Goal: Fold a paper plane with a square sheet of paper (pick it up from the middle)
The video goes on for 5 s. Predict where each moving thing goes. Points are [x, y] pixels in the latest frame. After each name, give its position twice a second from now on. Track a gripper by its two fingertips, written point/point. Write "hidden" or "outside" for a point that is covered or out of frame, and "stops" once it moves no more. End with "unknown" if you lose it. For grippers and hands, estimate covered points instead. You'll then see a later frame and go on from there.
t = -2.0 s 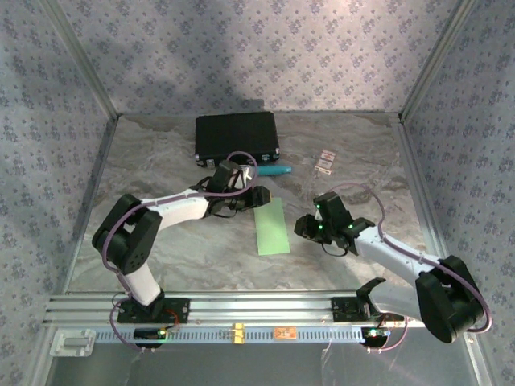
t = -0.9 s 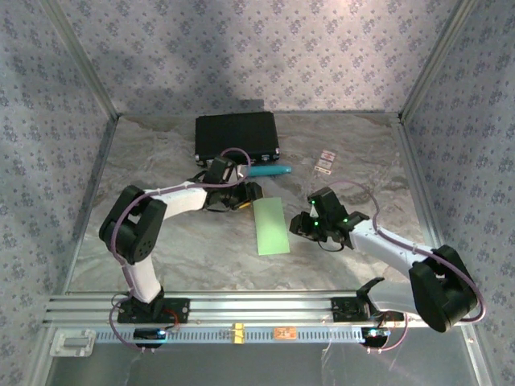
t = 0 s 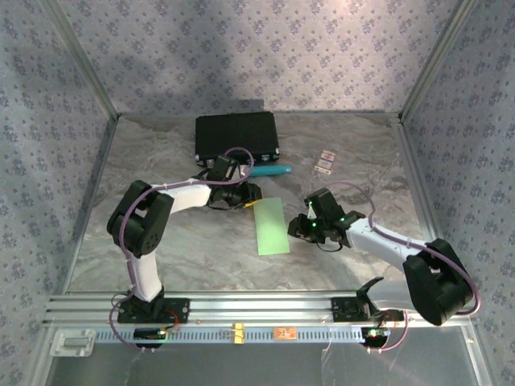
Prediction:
robot's right gripper: [290, 231]/[295, 233] [287, 232]/[292, 234] [285, 238]/[294, 242] [283, 242]/[292, 247] [283, 244]/[291, 249] [280, 243]/[287, 248] [278, 242]/[285, 247] [279, 248]/[287, 254] [275, 245]/[283, 252] [276, 235]/[285, 242] [280, 245]/[289, 251]

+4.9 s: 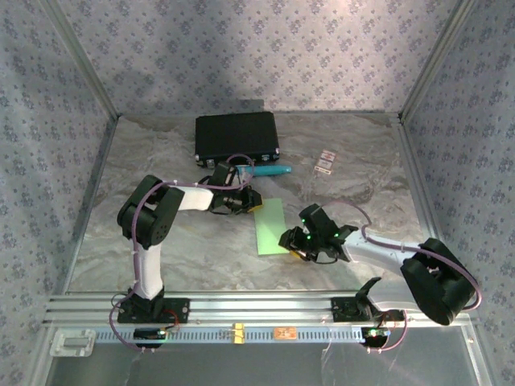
robot's right gripper: [281, 245]/[291, 251] [275, 242]/[284, 248] [273, 239]/[282, 244] [273, 239]/[281, 245] [272, 238]/[279, 243] [271, 235]/[278, 240] [274, 237]/[281, 242] [275, 239]/[282, 245] [274, 248]/[286, 257] [272, 245]/[282, 253] [271, 237]/[280, 244]

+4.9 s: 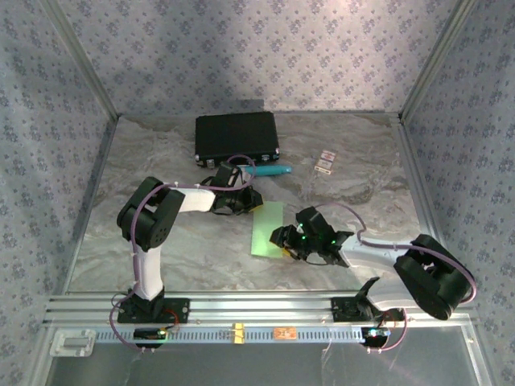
light green folded paper: [267, 229] [269, 231] [272, 226] [277, 221] stops
robot's left gripper: [261, 206]/[263, 205] [262, 207]/[266, 205] [253, 200]/[264, 195] [243, 200]/[254, 197] [241, 205]/[254, 202] [257, 220]/[271, 224] [275, 231]/[291, 247] [280, 231]/[294, 249] [283, 234]/[289, 243] [286, 238]/[286, 238] [280, 233]/[280, 233]
robot's right gripper: [271, 240]/[279, 247] [270, 232]/[277, 238] [277, 230]/[278, 230] [284, 223]/[284, 224] [287, 222]/[287, 222] [289, 221]/[291, 223] [287, 219]/[288, 220] [288, 220]/[289, 221] [288, 220]/[289, 221] [289, 216]/[293, 220] [300, 217]/[304, 221]

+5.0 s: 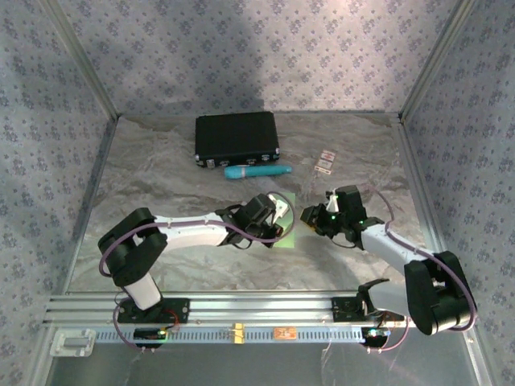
robot's right gripper: [300, 218]/[304, 222] [289, 231]/[290, 232] [287, 228]/[288, 229] [287, 228]/[288, 229] [291, 237]/[291, 237] [297, 235]/[298, 236] [296, 234]/[298, 235] [296, 235]/[298, 236] [291, 232]/[292, 232] stops

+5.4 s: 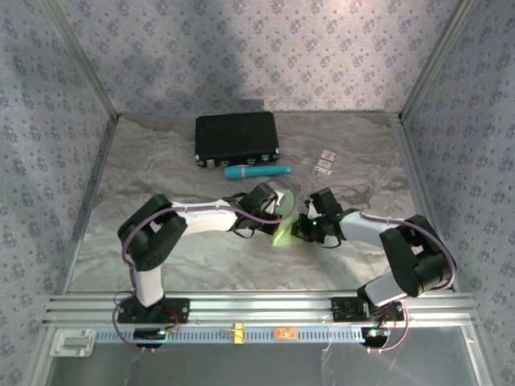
robot's right gripper: [292, 234]/[293, 234] [292, 234]/[293, 235] [292, 234]/[294, 234] [292, 234]/[294, 234] [292, 234]/[294, 234] [292, 234]/[294, 234] [292, 234]/[294, 234] [295, 228]/[297, 229] [294, 223]/[294, 223] [284, 222]/[284, 222] [283, 224]/[283, 224]

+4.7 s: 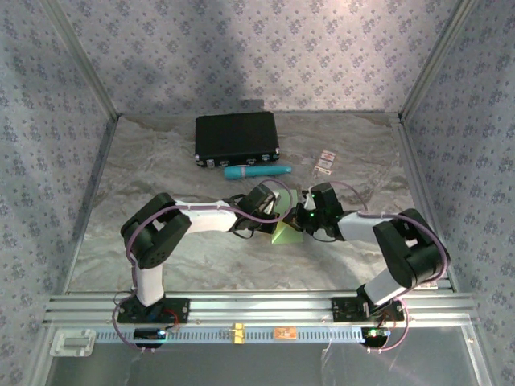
robot's left gripper: [274, 224]/[274, 224] [274, 224]/[274, 224] [274, 224]/[274, 225] [274, 224]/[274, 225] [274, 225]/[274, 225] [274, 225]/[274, 225] [274, 225]/[274, 225] [270, 224]/[272, 225] [263, 220]/[268, 221] [265, 213]/[271, 214] [273, 208]/[276, 208]
robot's right gripper: [282, 220]/[282, 220] [285, 226]/[285, 226] [286, 215]/[286, 216] [292, 218]/[292, 218] [296, 215]/[296, 215] [294, 209]/[295, 209] [285, 221]/[285, 221] [287, 226]/[287, 226] stops

